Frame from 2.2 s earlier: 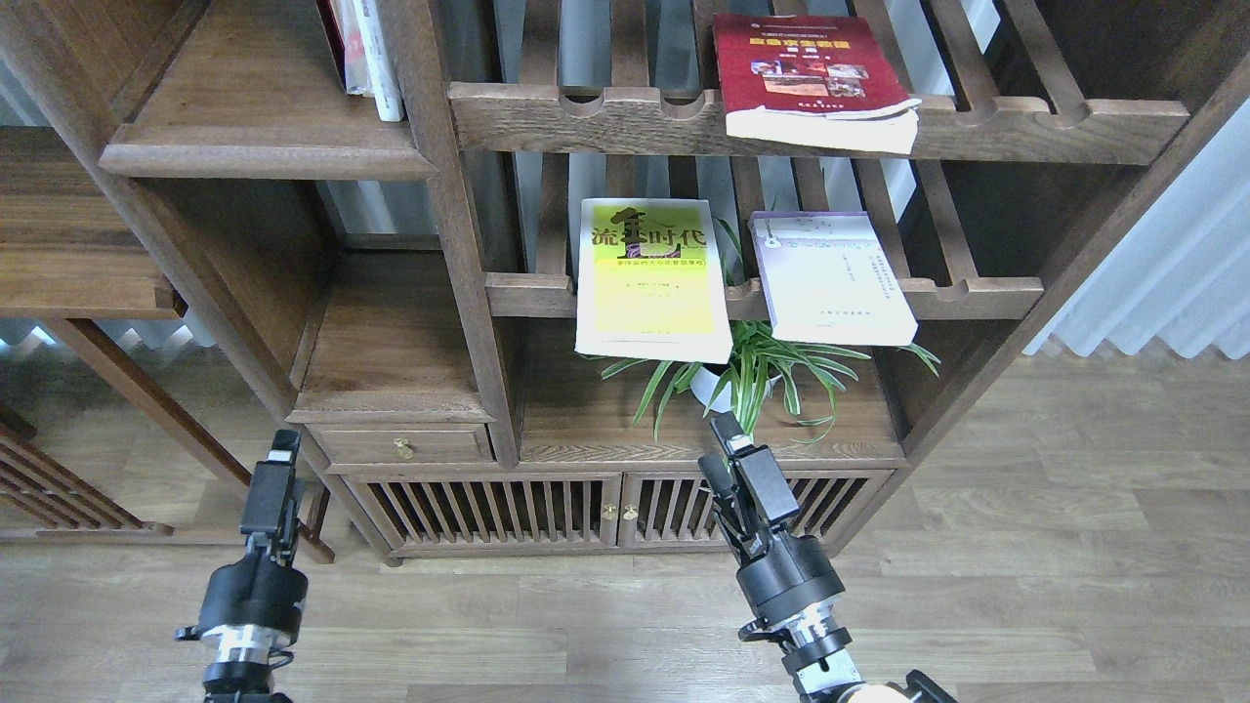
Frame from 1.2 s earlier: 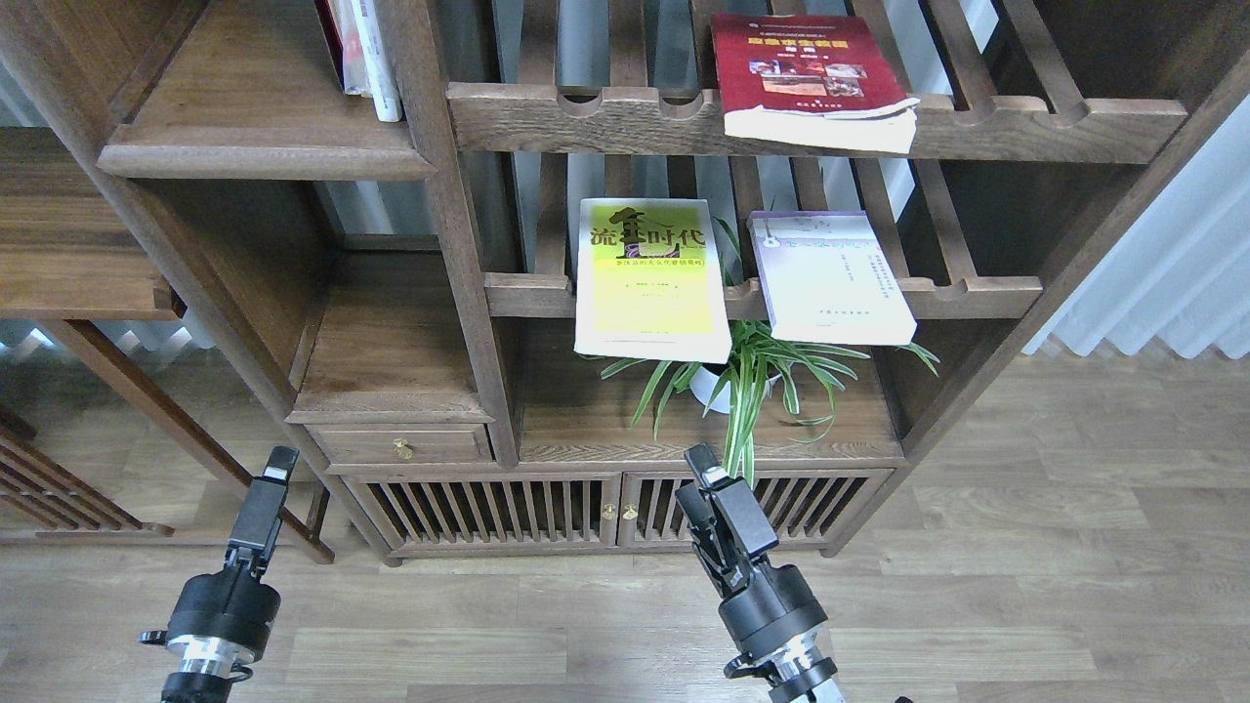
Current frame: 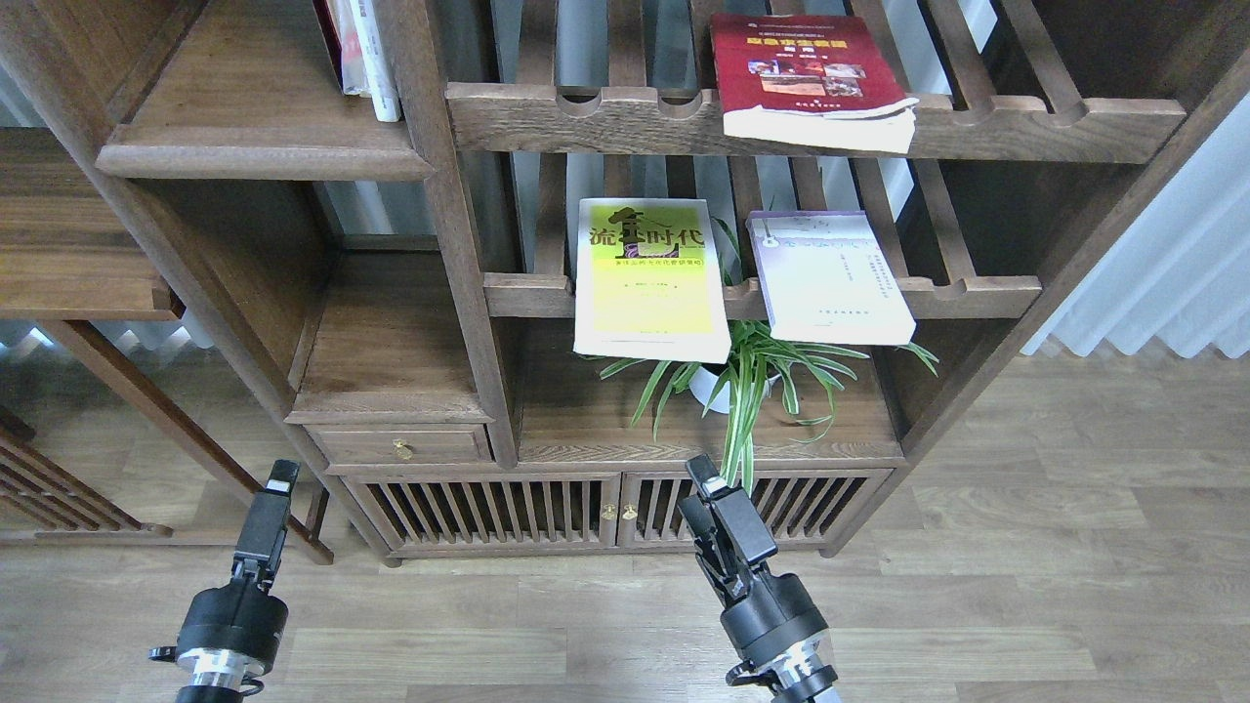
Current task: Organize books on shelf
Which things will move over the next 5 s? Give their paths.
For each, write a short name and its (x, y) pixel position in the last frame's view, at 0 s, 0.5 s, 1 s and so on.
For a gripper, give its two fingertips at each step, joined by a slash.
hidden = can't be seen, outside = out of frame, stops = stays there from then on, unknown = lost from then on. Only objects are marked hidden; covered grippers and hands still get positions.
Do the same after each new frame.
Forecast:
robot's left gripper: (250, 465)/(342, 487) (242, 469)/(335, 491) (243, 476)/(336, 497) (242, 487)/(334, 508) (240, 490)/(332, 510) (239, 495)/(331, 515) (209, 523)/(302, 540) (213, 525)/(305, 543) (203, 528)/(296, 546) (194, 526)/(288, 542) (192, 525)/(287, 541)
robot's right gripper: (731, 455)/(652, 489) (728, 461)/(650, 497) (728, 468)/(651, 504) (719, 477)/(643, 515) (724, 474)/(648, 511) (722, 476)/(646, 513) (731, 473)/(655, 509) (760, 417)/(684, 448) (786, 366)/(709, 389) (837, 333)/(758, 345) (866, 311)/(785, 319)

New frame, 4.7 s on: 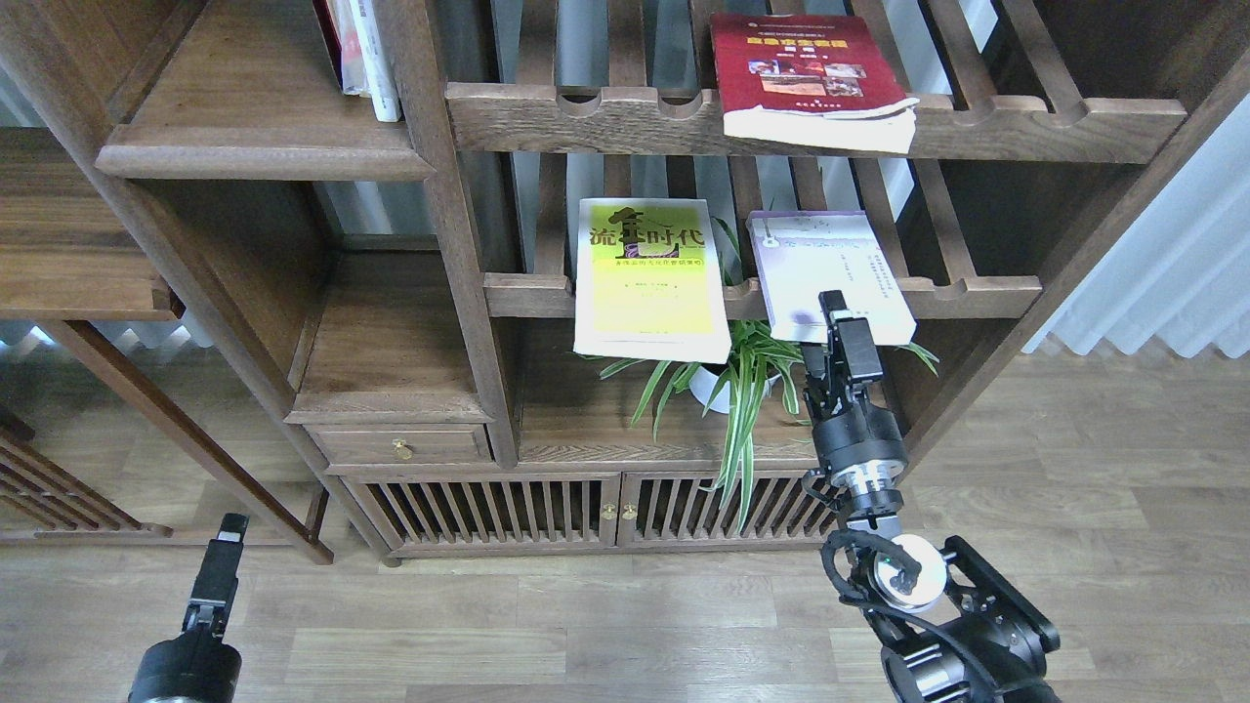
white and lilac book: (830, 277) (830, 277) (830, 277) (830, 277) (823, 274) (806, 264) (790, 255) (772, 313) (756, 384) (778, 471) (708, 551)
yellow-green book: (650, 277) (650, 277) (650, 277) (650, 277) (643, 277) (626, 277) (608, 277) stops
robot's left gripper: (194, 525)/(288, 542) (192, 525)/(286, 542) (189, 527)/(283, 543) (187, 529)/(282, 545) (179, 531)/(274, 546) (179, 531)/(275, 546) (177, 531)/(273, 546) (177, 532)/(273, 547) (172, 541)/(267, 556) (173, 542)/(267, 557) (241, 597)/(323, 629)
robot's right gripper: (859, 312)/(778, 320) (863, 313)/(784, 321) (856, 308)/(792, 315) (885, 298)/(840, 300) (865, 300)/(856, 300) (808, 307)/(804, 307) (827, 286)/(825, 286) (780, 317)/(778, 317) (794, 412)/(792, 412) (825, 511)/(822, 511) (747, 583)/(744, 584)

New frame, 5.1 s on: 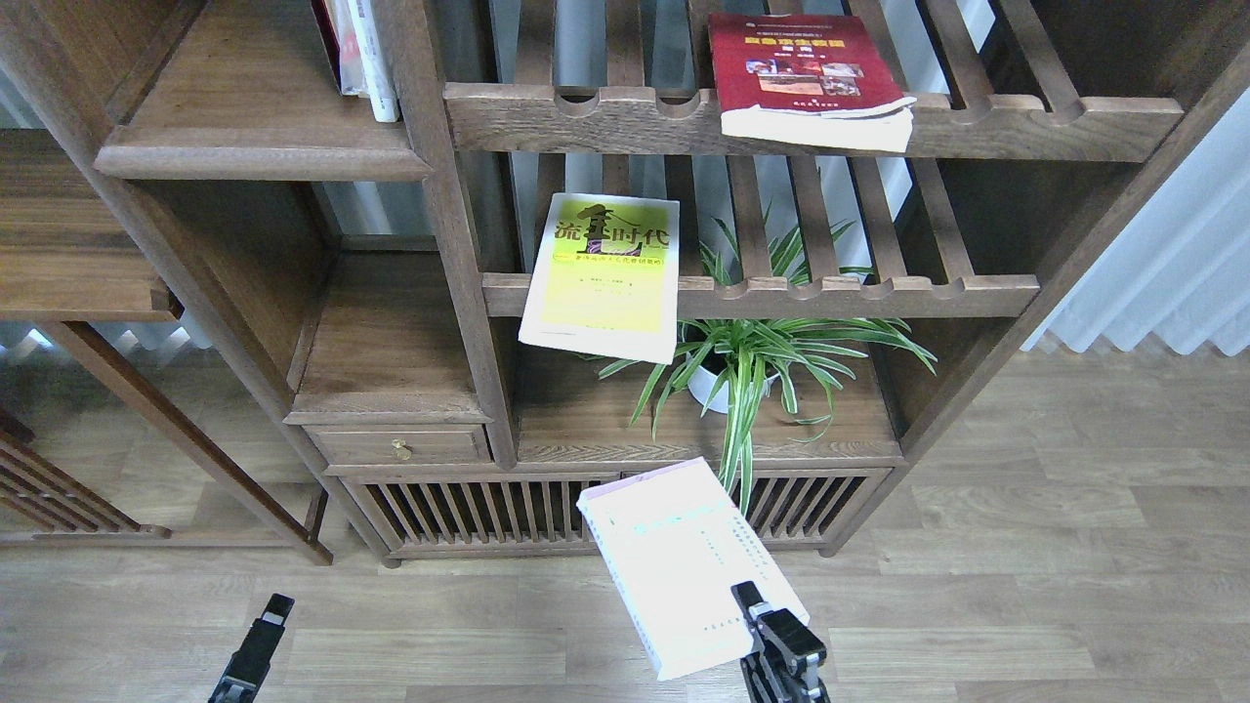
white and lilac book: (689, 566) (640, 562) (590, 558) (572, 557) (575, 554) (578, 551) (580, 548) (584, 543) (588, 531) (598, 515) (599, 512)
robot's left gripper: (233, 598)/(314, 632) (203, 550)/(276, 600) (299, 543)/(370, 596) (331, 558)/(400, 610) (293, 523)/(368, 570) (289, 504)/(369, 541) (293, 490)/(375, 523) (286, 449)/(370, 483) (309, 449)/(401, 468) (297, 475)/(388, 466) (298, 477)/(386, 480)
robot's right gripper: (726, 587)/(723, 588) (678, 557)/(675, 559) (639, 558)/(636, 560) (629, 559)/(626, 561) (633, 556)/(630, 557) (634, 554)/(631, 557) (635, 551)/(632, 553) (639, 547)/(635, 549) (642, 537)/(639, 539) (652, 523)/(649, 524) (655, 516)/(651, 518)

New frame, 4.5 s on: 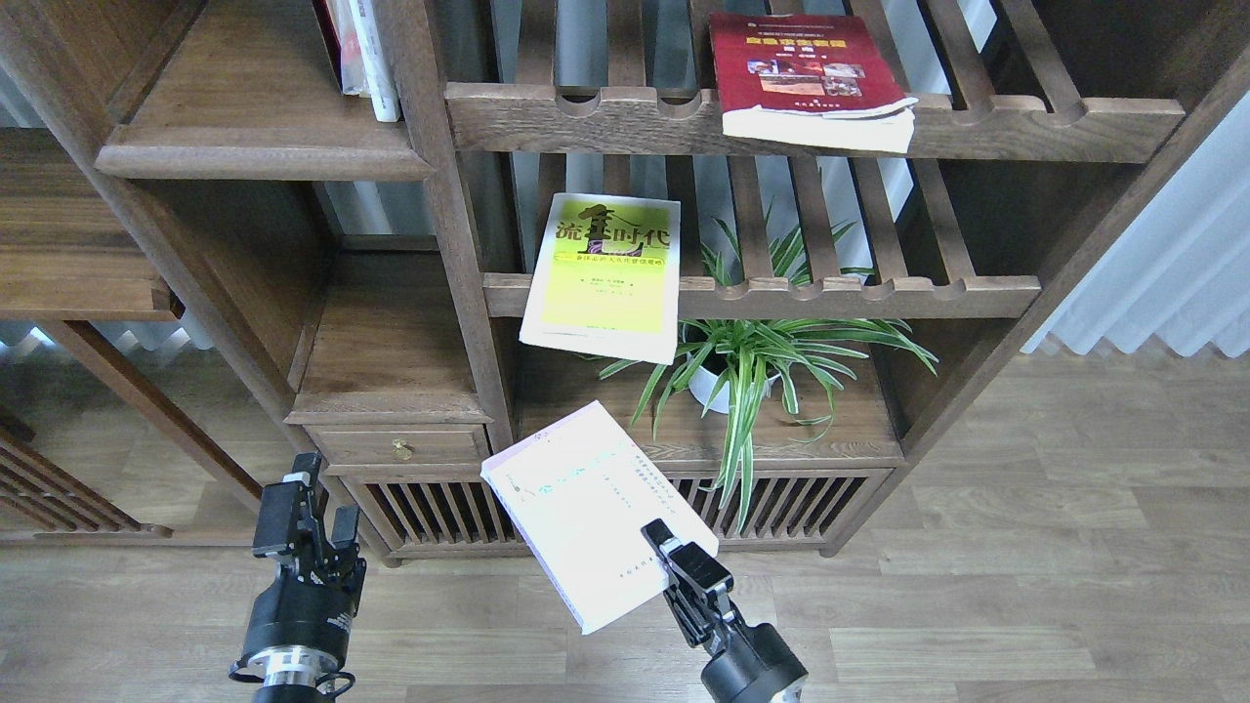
white and lilac book: (598, 516) (599, 512) (601, 509) (603, 504) (621, 485) (621, 482) (617, 480) (611, 478) (609, 478) (594, 482) (582, 496)
robot's left gripper: (298, 474)/(389, 466) (297, 477)/(385, 479) (295, 451)/(382, 461) (334, 401)/(417, 431) (446, 459)/(500, 530) (431, 464)/(483, 536) (416, 482)/(463, 559) (459, 497)/(507, 573) (468, 484)/(518, 557) (471, 477)/(531, 532) (479, 477)/(538, 531)
robot's right gripper: (652, 523)/(649, 524) (655, 516)/(651, 518) (654, 515)/(650, 517) (657, 510)/(654, 512) (673, 493)/(670, 495) (673, 491)/(669, 493) (670, 489)/(667, 491) (663, 488)/(660, 489) (662, 487)/(659, 489) (649, 492)/(645, 494) (636, 505)/(632, 507)

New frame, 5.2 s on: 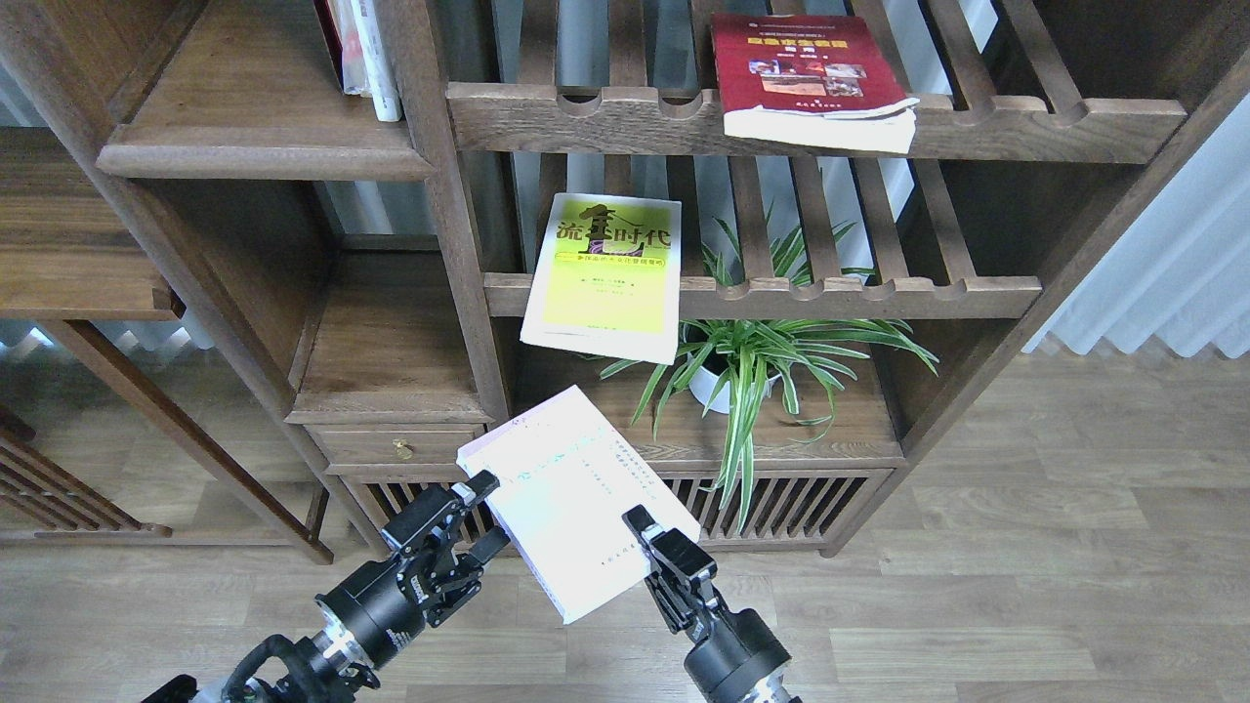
white and lilac book: (576, 504) (569, 518) (562, 533) (553, 547) (552, 547) (551, 547) (487, 558) (422, 570) (348, 557) (263, 513) (193, 434)
robot's left gripper: (490, 481)/(550, 533) (508, 495)/(561, 543) (528, 520)/(567, 559) (529, 512)/(563, 544) (550, 528)/(560, 538) (532, 512)/(537, 516) (507, 511)/(511, 514) (424, 559)/(428, 563) (367, 533)/(371, 538) (302, 509)/(306, 514) (212, 405)/(217, 409)
robot's right gripper: (633, 509)/(629, 511) (618, 529)/(615, 531) (617, 535)/(614, 537) (611, 548)/(608, 550) (610, 549)/(606, 552) (638, 533)/(576, 578) (654, 517)/(583, 570) (656, 520)/(587, 573) (677, 520)/(609, 570) stops

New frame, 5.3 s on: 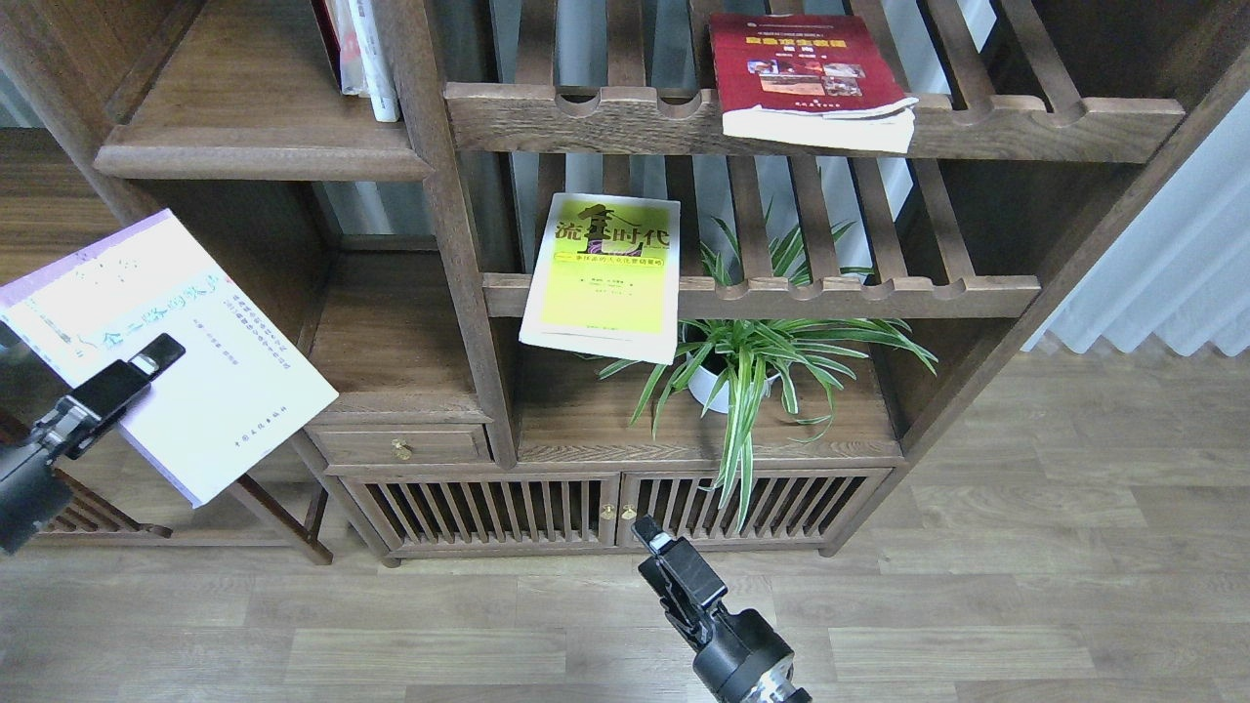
white and lilac book: (166, 355) (60, 222) (53, 87) (78, 11) (117, 0) (149, 0) (162, 0) (156, 0) hidden hidden hidden
robot's left gripper: (182, 336)/(188, 341) (53, 207)/(60, 213) (22, 10)/(31, 18) outside outside outside outside outside outside outside outside

